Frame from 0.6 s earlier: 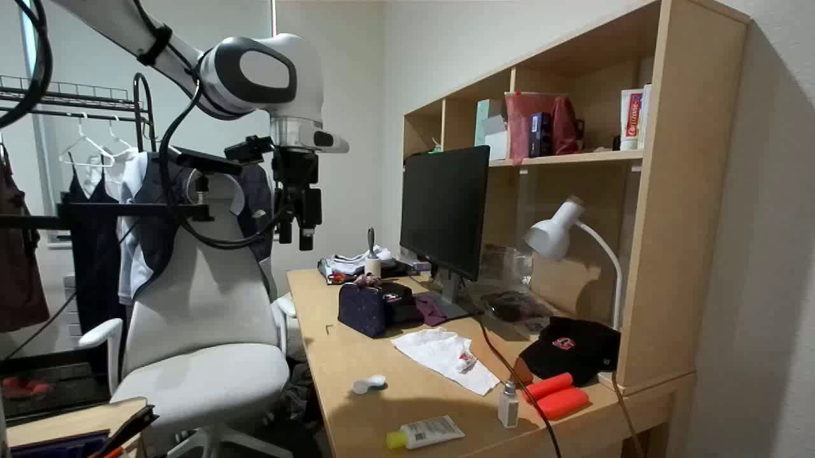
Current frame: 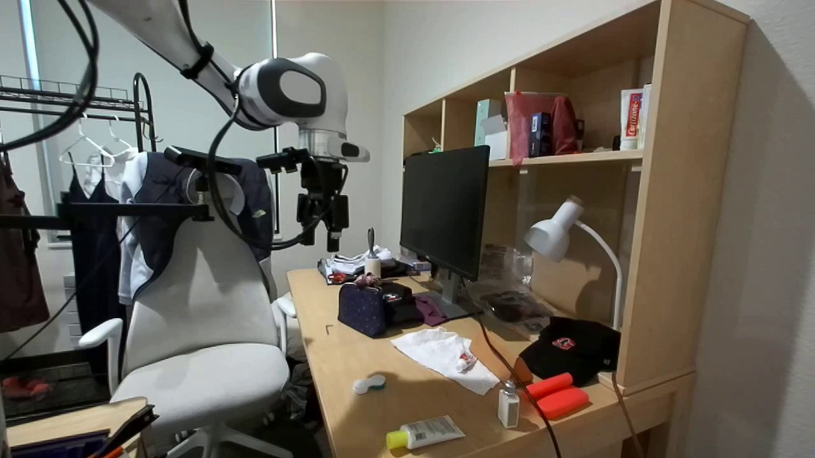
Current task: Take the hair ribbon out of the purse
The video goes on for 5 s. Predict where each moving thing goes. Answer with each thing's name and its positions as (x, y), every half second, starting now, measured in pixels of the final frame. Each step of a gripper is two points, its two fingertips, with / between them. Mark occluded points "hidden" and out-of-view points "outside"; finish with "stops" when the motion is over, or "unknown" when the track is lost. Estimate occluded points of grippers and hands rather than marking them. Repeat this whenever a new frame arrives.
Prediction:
gripper: (332, 251)/(310, 246) (362, 261)/(333, 257) (375, 264)/(347, 259) (380, 266)/(352, 259) (380, 268)/(355, 262) (379, 276)/(355, 270) (385, 281)/(366, 276) (380, 283)/(373, 281) (377, 271)/(374, 271) (382, 249)/(380, 249) (379, 263)/(365, 259)

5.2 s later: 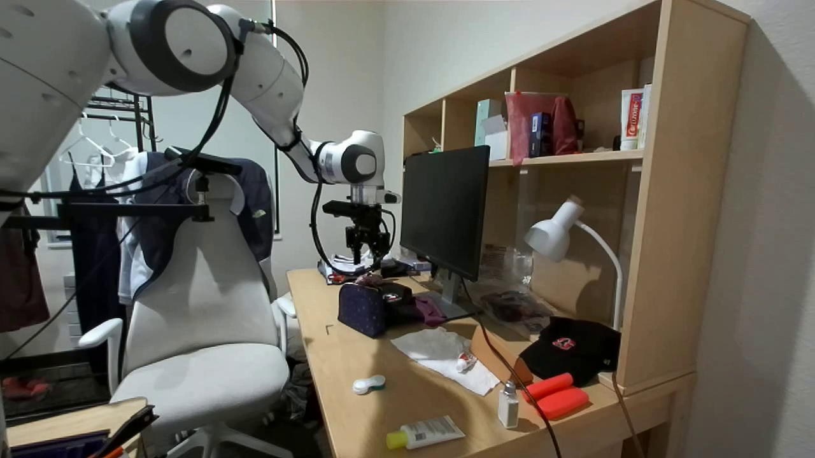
maroon satin scrunchie: (368, 284) (368, 284) (368, 284) (370, 283) (375, 276) (383, 275) (396, 291) (407, 315) (414, 331) (419, 336) (424, 341)
gripper: (377, 269)/(359, 264) (379, 282)/(356, 274) (379, 286)/(359, 280) (374, 287)/(366, 285) (374, 281)/(372, 280) (387, 256)/(385, 255) (396, 276)/(394, 275) (404, 309)/(403, 307) (415, 324)/(413, 322) (431, 329)/(422, 319) (410, 309)/(394, 292)

